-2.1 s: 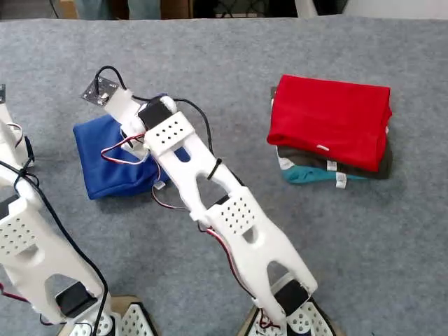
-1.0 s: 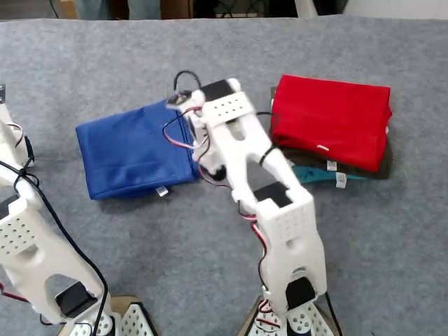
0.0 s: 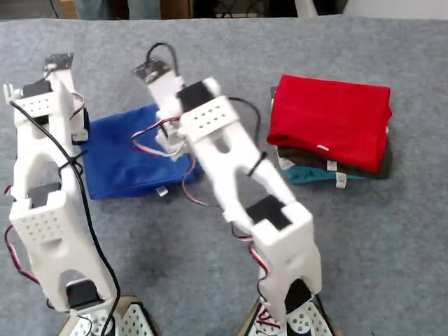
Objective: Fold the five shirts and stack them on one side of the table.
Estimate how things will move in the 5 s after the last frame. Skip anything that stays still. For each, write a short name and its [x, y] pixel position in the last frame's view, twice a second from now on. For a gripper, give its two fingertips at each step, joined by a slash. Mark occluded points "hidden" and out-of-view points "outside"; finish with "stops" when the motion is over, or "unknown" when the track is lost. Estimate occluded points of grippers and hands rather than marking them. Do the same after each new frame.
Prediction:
left gripper: [86, 144]/[78, 148] [84, 148]/[77, 151] [80, 148]/[71, 150] [76, 152]/[66, 152] [80, 154]/[69, 155] [72, 142]/[62, 147] [53, 155]/[45, 159] [53, 155]/[45, 159] [53, 155]/[45, 159] [53, 155]/[45, 159] [58, 151]/[48, 155]
right gripper: [179, 151]/[186, 148] [187, 164]/[194, 161] [189, 143]/[195, 140] [182, 118]/[188, 115] [182, 109]/[189, 106] [187, 109]/[198, 107] [179, 148]/[201, 148] [166, 163]/[190, 161] [161, 164]/[183, 163] [164, 164]/[179, 163] [171, 162]/[177, 162]

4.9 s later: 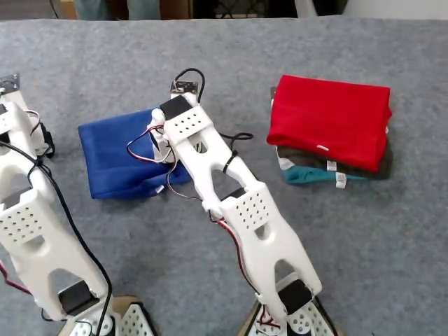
blue shirt: [138, 151] [138, 151] [138, 151] [138, 150] [138, 142] [145, 115] [147, 98] [134, 104] [114, 116] [94, 127] [94, 127]
left gripper: [53, 155]/[45, 159] [78, 135]/[61, 137] [93, 142]/[79, 147] [97, 144]/[91, 146] [96, 127]/[91, 129] [103, 86]/[98, 88] [105, 58]/[99, 60] outside outside outside [155, 141]/[125, 141]
right gripper: [171, 162]/[177, 162] [172, 162]/[178, 161] [172, 162]/[178, 161] [173, 160]/[179, 159] [178, 149]/[184, 148] [199, 105]/[205, 104] [209, 79]/[214, 77] [195, 89]/[201, 87] [174, 106]/[181, 103] [153, 123]/[161, 119] [221, 75]/[233, 69]

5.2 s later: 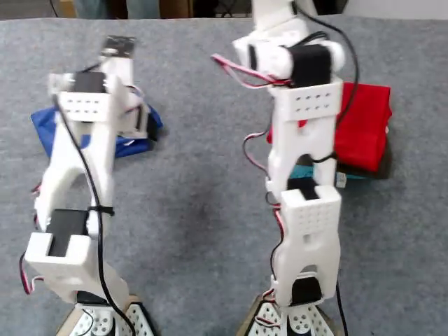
blue shirt: [94, 127] [93, 127] [93, 128] [91, 129] [77, 140] [60, 157] [60, 159] stops
left gripper: [155, 141]/[125, 141] [160, 142]/[128, 140] [141, 144]/[122, 142] [81, 144]/[75, 146] [34, 150]/[28, 153] outside [71, 139]/[53, 147] [91, 148]/[75, 150] [112, 156]/[97, 152] [126, 173]/[110, 164] [134, 181]/[117, 174]
right gripper: [248, 56]/[262, 49] [286, 49]/[299, 42] [288, 49]/[301, 42] [275, 52]/[288, 45] [263, 55]/[277, 48] [254, 57]/[267, 50] [250, 58]/[263, 51] stops

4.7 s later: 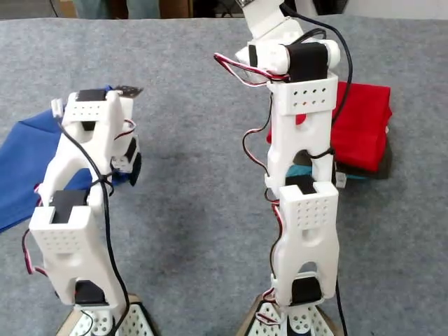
blue shirt: [60, 162] [60, 162] [60, 162] [61, 159] [60, 153] [59, 148] [62, 154] [77, 170] [109, 195] [112, 198] [115, 201]
left gripper: [132, 186]/[114, 175] [136, 178]/[118, 174] [137, 181]/[128, 177] [113, 172]/[106, 171] [66, 173]/[60, 174] [3, 207]/[0, 210] outside outside outside outside outside
right gripper: [250, 58]/[263, 51] [250, 58]/[263, 51] [250, 58]/[263, 51] [243, 61]/[257, 54] [211, 79]/[225, 70] [127, 143]/[144, 129] [121, 168]/[133, 157] [148, 176]/[154, 172] [197, 217]/[203, 213] [182, 203]/[195, 194] [170, 192]/[188, 179]

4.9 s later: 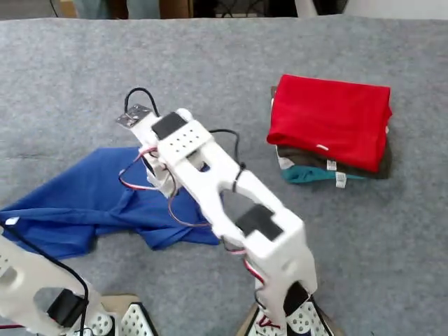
blue shirt: [115, 201] [115, 201] [115, 200] [116, 187] [128, 162] [153, 145] [181, 156] [131, 163] [116, 129] [115, 132] [120, 153]
left gripper: outside outside outside outside outside outside outside outside outside [6, 85]/[3, 88] [25, 116]/[21, 118]
right gripper: [170, 192]/[189, 178] [171, 193]/[186, 182] [174, 181]/[180, 176] [168, 132]/[174, 128] [189, 74]/[199, 68] [263, 38]/[278, 28] [317, 60]/[347, 44] [200, 9]/[214, 2] [156, 2]/[165, 0] [151, 12]/[158, 9] [163, 59]/[169, 56]

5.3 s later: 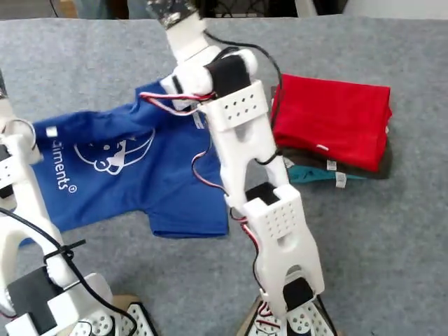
blue shirt: [122, 165] [124, 168] [125, 169] [125, 170] [126, 170] [126, 171] [126, 174] stops
left gripper: [36, 134]/[31, 136] [37, 178]/[32, 180] [34, 190]/[29, 192] [36, 196]/[31, 197] [35, 203]/[30, 204] [31, 211]/[26, 213] [30, 219]/[25, 220] [31, 223]/[25, 224] [31, 223]/[16, 225] outside [38, 176]/[15, 182]
right gripper: [170, 87]/[176, 85] [181, 122]/[187, 119] [193, 134]/[199, 131] [202, 152]/[208, 149] [213, 164]/[219, 162] [226, 166]/[231, 164] [229, 178]/[235, 175] [227, 188]/[233, 186] [221, 193]/[239, 188] [206, 175]/[226, 168] [166, 183]/[186, 174]

